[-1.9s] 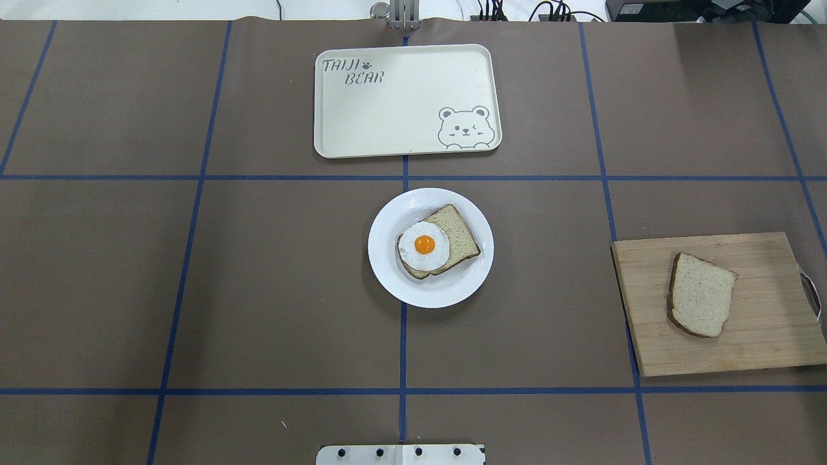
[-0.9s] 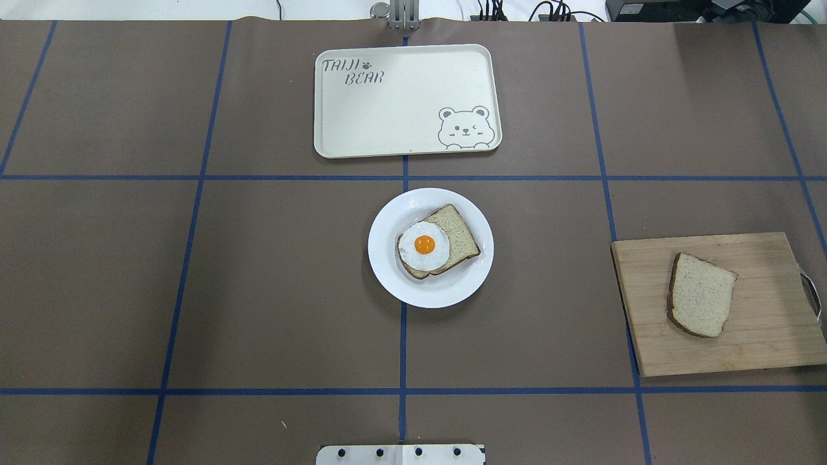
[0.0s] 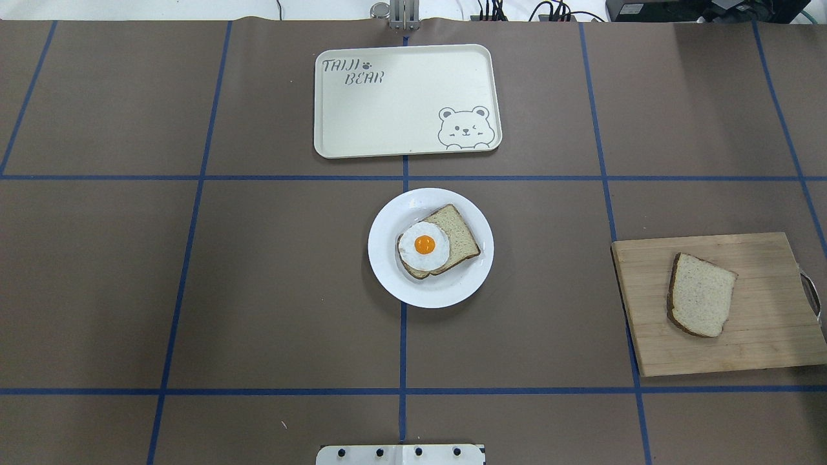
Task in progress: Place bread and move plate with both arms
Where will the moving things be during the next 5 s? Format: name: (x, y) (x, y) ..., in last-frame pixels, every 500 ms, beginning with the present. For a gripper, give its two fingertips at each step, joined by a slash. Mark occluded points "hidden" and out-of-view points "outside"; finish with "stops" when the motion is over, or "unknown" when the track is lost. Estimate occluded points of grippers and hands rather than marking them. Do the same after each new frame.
plain bread slice: (702, 294) (702, 294) (702, 294) (701, 295) (701, 296) (701, 300) (707, 303) (701, 286) (682, 255) (645, 218) (575, 166)
robot's right gripper: outside (759, 217)/(798, 230) (716, 255)/(753, 264) (707, 269)/(738, 275) (710, 275)/(739, 279) (721, 279)/(725, 279) (729, 278)/(731, 278) (739, 258)/(740, 258) (720, 224)/(720, 225) (677, 181)/(677, 181) (608, 133)/(609, 134)

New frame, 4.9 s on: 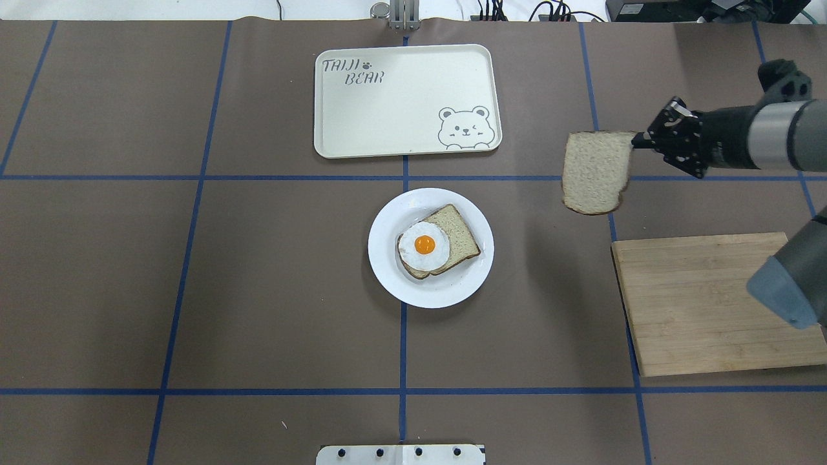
plain bread slice: (597, 172) (510, 150) (473, 170) (441, 194) (426, 212) (430, 223) (433, 230) stops
robot's left gripper: outside outside outside outside outside outside outside outside outside outside (140, 153)/(178, 146)
robot's right gripper: (632, 142)/(632, 142) (547, 126)/(548, 126) (496, 162)/(496, 163) (466, 189)/(466, 190) (462, 209)/(462, 210) (476, 227)/(476, 228) (472, 238)/(472, 239) (467, 227)/(481, 245) (513, 165)/(557, 193) (650, 122)/(706, 127) (819, 136)/outside

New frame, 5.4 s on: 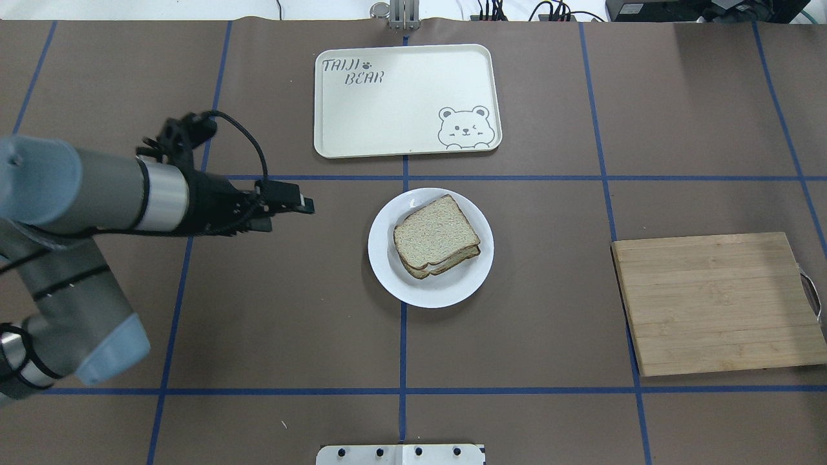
plain bread slice: (434, 232) (434, 232) (435, 232) (437, 232) (441, 230) (443, 229) (450, 227) (460, 224) (447, 162) (435, 121) (423, 96)
round white plate: (430, 247) (430, 247) (432, 247) (433, 247) (438, 245) (440, 245) (445, 242) (452, 239) (442, 179) (431, 139) (420, 112)
bread slice with fried egg: (438, 242) (438, 242) (439, 242) (441, 241) (443, 239) (446, 238) (451, 236) (458, 234) (450, 176) (438, 137) (426, 111)
robot's left gripper: (267, 219)/(306, 202) (344, 271)/(378, 256) (371, 277)/(389, 267) (380, 271)/(396, 263) (387, 266)/(402, 258) (387, 266)/(401, 258) (398, 261)/(400, 260) (407, 254)/(409, 253) (402, 208)/(403, 207) (390, 141)/(391, 139) (382, 105)/(383, 103)

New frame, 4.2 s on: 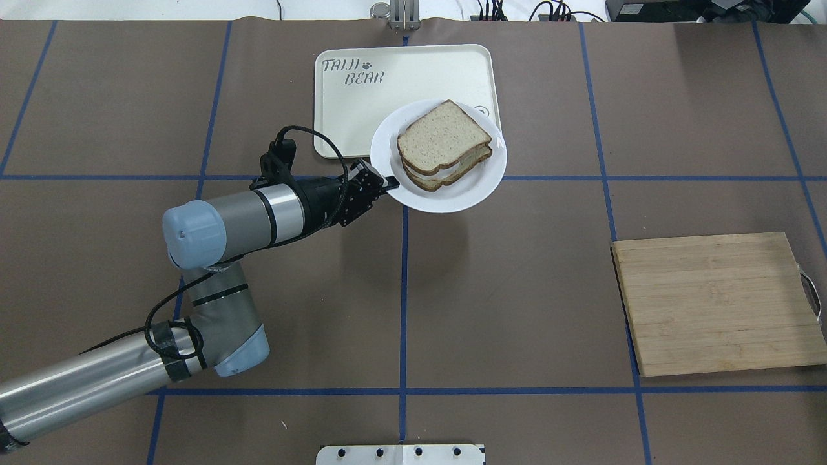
plain bread slice: (442, 137) (430, 112) (419, 86) (412, 72) (413, 78) stops
round white plate: (438, 155) (427, 128) (415, 102) (408, 86) stops
bread slice with fried egg: (446, 152) (433, 127) (421, 101) (414, 85) stops
robot's left gripper: (396, 181)/(397, 179) (386, 121)/(386, 118) (381, 103)/(382, 101) (388, 114)/(390, 110) (367, 142)/(384, 112) (338, 158)/(370, 132) (217, 141)/(263, 146) (47, 104)/(97, 129) outside outside outside

